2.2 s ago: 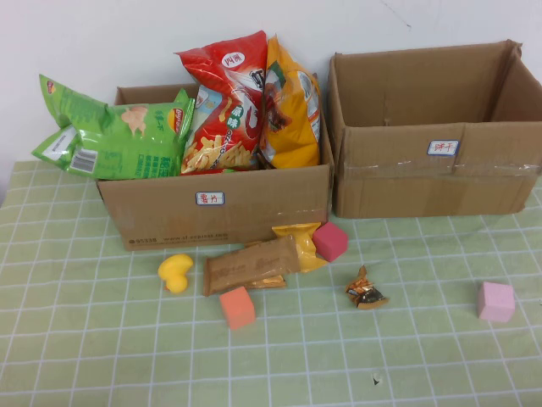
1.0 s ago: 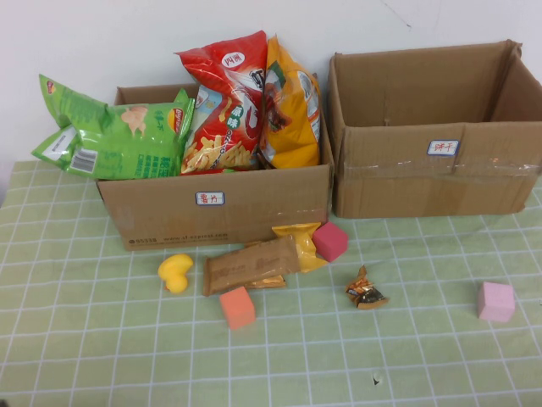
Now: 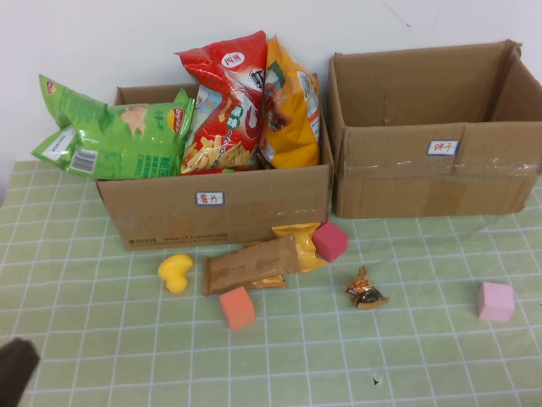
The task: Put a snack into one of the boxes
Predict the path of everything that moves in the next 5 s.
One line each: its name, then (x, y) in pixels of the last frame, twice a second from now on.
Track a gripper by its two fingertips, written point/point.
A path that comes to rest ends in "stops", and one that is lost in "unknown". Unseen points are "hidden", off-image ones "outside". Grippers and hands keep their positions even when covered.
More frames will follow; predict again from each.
long brown snack packet: (252, 265) (252, 265) (252, 265) (252, 265) (250, 265) (248, 265) hidden hidden hidden (435, 31) hidden
robot's left gripper: (31, 347)/(31, 347) (99, 313)/(99, 313) (217, 275)/(238, 308) (244, 256)/(269, 298) (270, 253)/(294, 293) (276, 261)/(284, 274) (314, 250)/(322, 259) (420, 199)/(429, 211) (451, 94)/(462, 104) (443, 16)/(454, 20) (384, 68)/(417, 82)

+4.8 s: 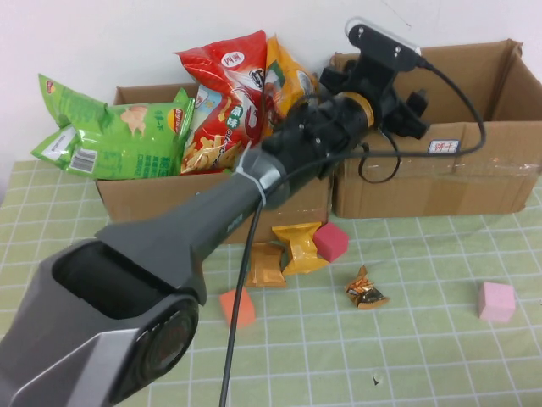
robot's left gripper: (391, 75)/(433, 90) (368, 74)/(370, 75) (337, 157)/(337, 157) (232, 301)/(233, 302) (282, 304)/(334, 335) (361, 267)/(410, 294) (366, 293)/(398, 311) (398, 268)/(407, 274) (468, 83)/(478, 89) (407, 83)/(435, 96) (368, 33)/(371, 34)

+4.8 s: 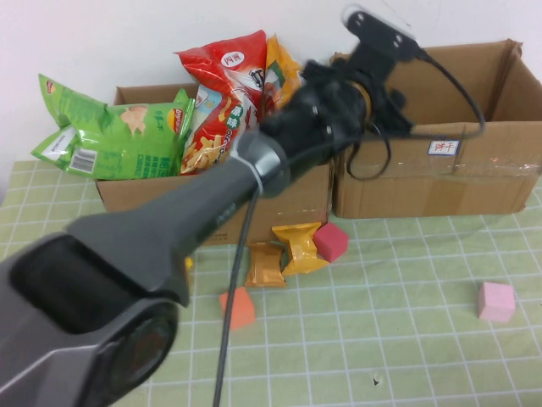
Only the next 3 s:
robot's left gripper: (364, 83)/(394, 94) (427, 64)/(427, 64) (327, 147)/(327, 147) (193, 188)/(193, 188) (88, 226)/(88, 226) outside outside

